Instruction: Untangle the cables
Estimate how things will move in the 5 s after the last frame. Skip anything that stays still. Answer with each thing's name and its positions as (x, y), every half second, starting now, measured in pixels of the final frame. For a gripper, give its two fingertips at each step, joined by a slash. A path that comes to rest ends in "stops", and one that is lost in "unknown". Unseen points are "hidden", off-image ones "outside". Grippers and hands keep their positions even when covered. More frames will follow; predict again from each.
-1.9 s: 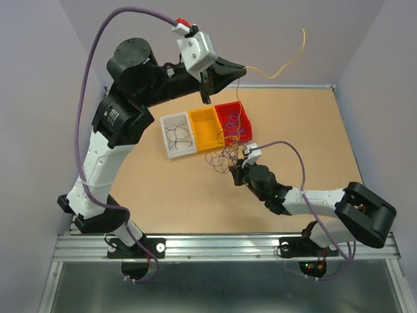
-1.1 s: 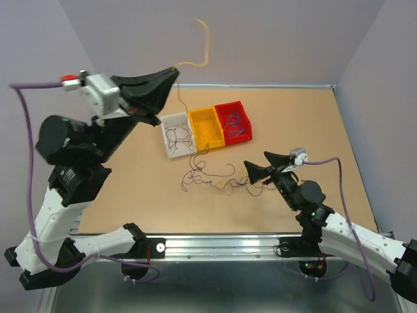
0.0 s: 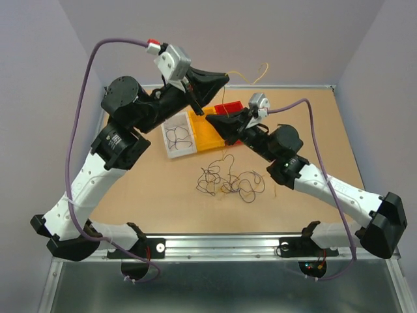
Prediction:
yellow cable: (236, 95) (128, 17) (175, 77) (200, 114) (206, 118) (204, 95) (202, 95) (204, 120) (207, 130) stops
dark cable: (229, 181) (232, 187) (237, 188) stops
dark cable: (248, 186) (248, 195) (251, 194) stops
robot's left gripper: (227, 73)/(227, 73) outside (186, 71)/(186, 71) (196, 101)/(196, 101) (201, 109)/(201, 109) (196, 82)/(196, 82) (197, 59)/(197, 59) (203, 114)/(203, 114) (207, 122)/(207, 122) (211, 121)/(211, 121) (197, 121)/(208, 128)
robot's right gripper: (205, 115)/(205, 115) (230, 177)/(230, 177) (232, 157)/(244, 154) (239, 151)/(253, 148) stops

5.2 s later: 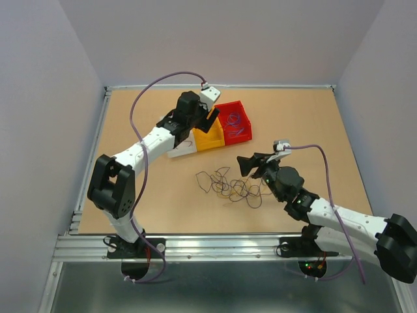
dark cable: (217, 183) (217, 183) (217, 183) (217, 183) (230, 173) (236, 168) (223, 148) (171, 81) (188, 99) (178, 119) (187, 130)
dark cable: (238, 188) (238, 188) (238, 188) (238, 188) (239, 184) (240, 185) (238, 188) (245, 189) (249, 192) stops
robot's left gripper: (195, 110)/(210, 121) (219, 146)/(225, 165) (230, 171)/(228, 188) (228, 184)/(228, 184) (234, 158)/(234, 158) (238, 157)/(238, 157) (246, 114)/(246, 114) (157, 25)/(157, 25) (171, 67)/(171, 67) (172, 84)/(172, 84) (170, 103)/(170, 103)
robot's right gripper: (238, 155)/(254, 153) (248, 149)/(263, 147) (251, 148)/(266, 146) (251, 148)/(267, 146) (243, 163)/(257, 152) (223, 183)/(231, 165) (215, 157)/(218, 153) (241, 171)/(241, 171) (244, 153)/(256, 151) (249, 150)/(262, 148) (251, 149)/(264, 147)

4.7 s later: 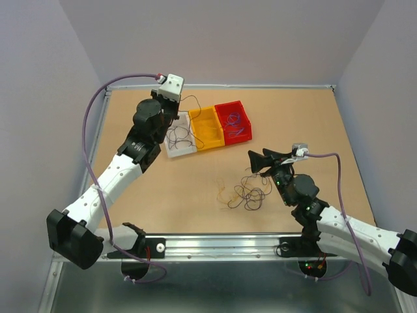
dark cable: (190, 123) (186, 135) (182, 145) (182, 147) (178, 154) (177, 152) (177, 149) (176, 142) (175, 135) stops
robot's left gripper: (174, 92)/(174, 92) (165, 106)/(165, 106) (171, 119)/(171, 119) (174, 123)/(174, 123) (167, 123)/(178, 129) (171, 143)/(186, 157) (175, 165)/(183, 181) (177, 175)/(177, 175) (180, 142)/(180, 142) (173, 133)/(173, 133) (171, 135)/(175, 138)

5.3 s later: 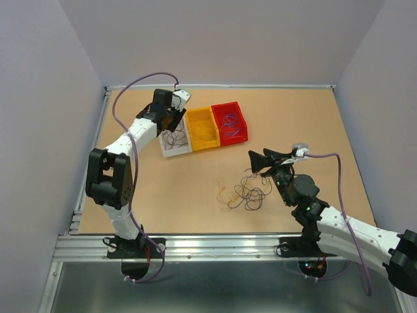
dark cable: (173, 133) (170, 130) (167, 128) (167, 128) (167, 126) (165, 122) (175, 133) (174, 132) (174, 130) stops
robot's left gripper: (165, 119)/(174, 125) (133, 109)/(152, 115) (139, 130)/(149, 129) (145, 123)/(151, 122) (153, 124)/(153, 124) (150, 103)/(150, 103) (177, 133)/(177, 133) (168, 126)/(177, 131) (166, 118)/(180, 126) (233, 144)/(241, 162) (251, 176)/(252, 195)
robot's right gripper: (250, 150)/(263, 148) (250, 150)/(263, 148) (249, 150)/(263, 148) (249, 150)/(262, 149) (249, 151)/(262, 149) (249, 150)/(262, 149) (250, 150)/(263, 148) (250, 150)/(263, 148) (248, 151)/(262, 150) (256, 147)/(274, 148) (292, 140)/(306, 148)

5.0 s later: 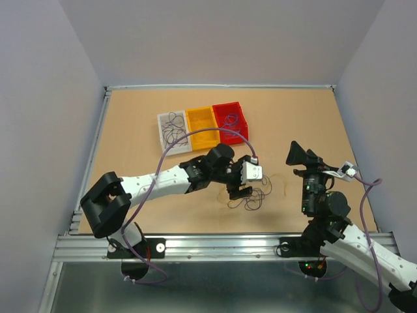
dark cable: (250, 191) (250, 192) (244, 172) (240, 175) (218, 120) (194, 69) (177, 120) (173, 123) (175, 131) stops
robot's left gripper: (251, 176)/(252, 195) (254, 189)/(254, 189) (242, 157)/(242, 157) (238, 161)/(238, 161) (244, 102)/(244, 102) (184, 64)/(184, 64) (170, 108)/(170, 108) (163, 106)/(163, 106) (176, 133)/(177, 134) (164, 115)/(177, 120) (217, 154)/(223, 174)
robot's right gripper: (292, 140)/(306, 148) (291, 141)/(306, 148) (256, 153)/(272, 147) (222, 179)/(233, 163) (222, 169)/(222, 169) (231, 158)/(233, 157) (236, 155)/(245, 151) (239, 152)/(248, 149) (241, 152)/(250, 149) (239, 155)/(255, 152) (249, 148)/(267, 149)

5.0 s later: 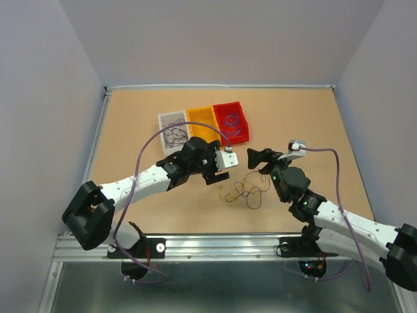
dark cable: (248, 191) (249, 191) (250, 191) (247, 193) (235, 195) (232, 187) stops
yellow cable: (233, 189) (237, 184) (238, 180) (231, 167) (218, 121) (213, 108) (226, 126) (216, 124) (195, 75) (221, 88) (207, 91)
yellow cable: (257, 186) (257, 185) (256, 184) (250, 183) (236, 180) (236, 180) (236, 180) (236, 180) (234, 183) stops
robot's left gripper: (217, 154)/(223, 174) (220, 177)/(220, 177) (222, 160)/(222, 160) (221, 157)/(221, 157) (200, 46)/(200, 46) (164, 28)/(164, 28) (207, 83)/(207, 83) (223, 89)/(223, 89) (110, 2)/(110, 2) (194, 56)/(194, 56) (189, 68)/(189, 68)
robot's right gripper: (249, 148)/(267, 149) (249, 148)/(266, 149) (232, 158)/(248, 151) (215, 179)/(222, 170) (221, 153)/(221, 153) (231, 138)/(231, 138) (224, 156)/(224, 155) (220, 151)/(221, 150) (224, 172)/(225, 172) (225, 163)/(239, 161) (233, 157)/(249, 156)

